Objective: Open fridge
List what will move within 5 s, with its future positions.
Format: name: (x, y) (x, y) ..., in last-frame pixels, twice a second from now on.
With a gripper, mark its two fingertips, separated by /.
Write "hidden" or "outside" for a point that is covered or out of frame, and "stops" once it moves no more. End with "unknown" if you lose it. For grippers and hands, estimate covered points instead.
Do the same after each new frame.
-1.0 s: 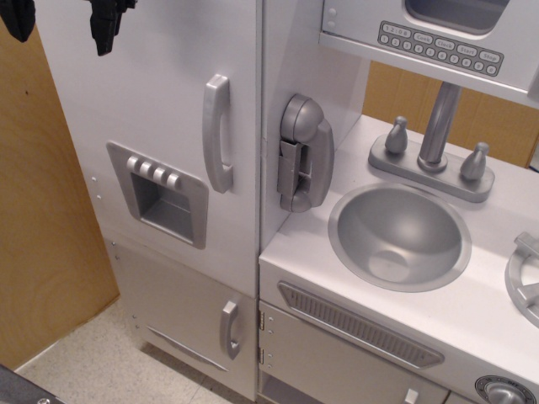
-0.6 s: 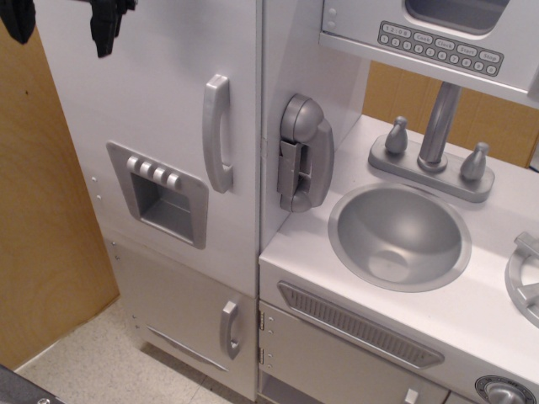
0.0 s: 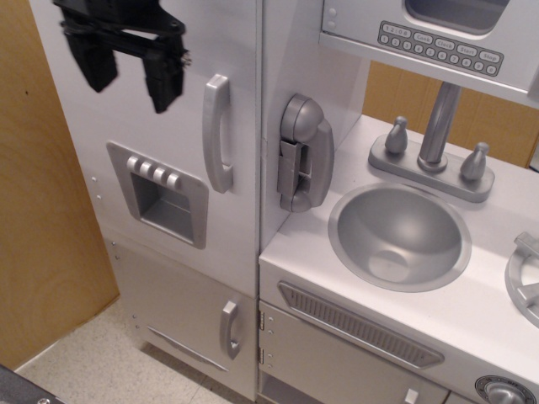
white fridge door with ice dispenser: (160, 131) (160, 131) (160, 131) (160, 131) (159, 132) (147, 140) (120, 153) (106, 160) stops
black robot gripper: (98, 92)/(160, 113) (155, 125)/(217, 146) (164, 121)/(223, 140) (171, 120)/(219, 136) (186, 129)/(214, 139) (164, 149)/(182, 157) (97, 167)/(119, 178) (66, 187)/(104, 210) (77, 215)/(134, 256) (191, 230)/(260, 266) (210, 184)/(280, 213)

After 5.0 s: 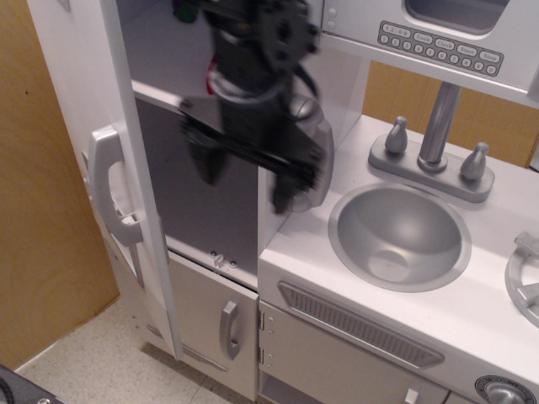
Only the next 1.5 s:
white fridge door with ice dispenser: (106, 160) (94, 164) (44, 181) (25, 185)
black robot gripper: (210, 184)/(280, 213) (138, 134)/(205, 155) (43, 141)/(104, 166) (0, 136)/(32, 160)

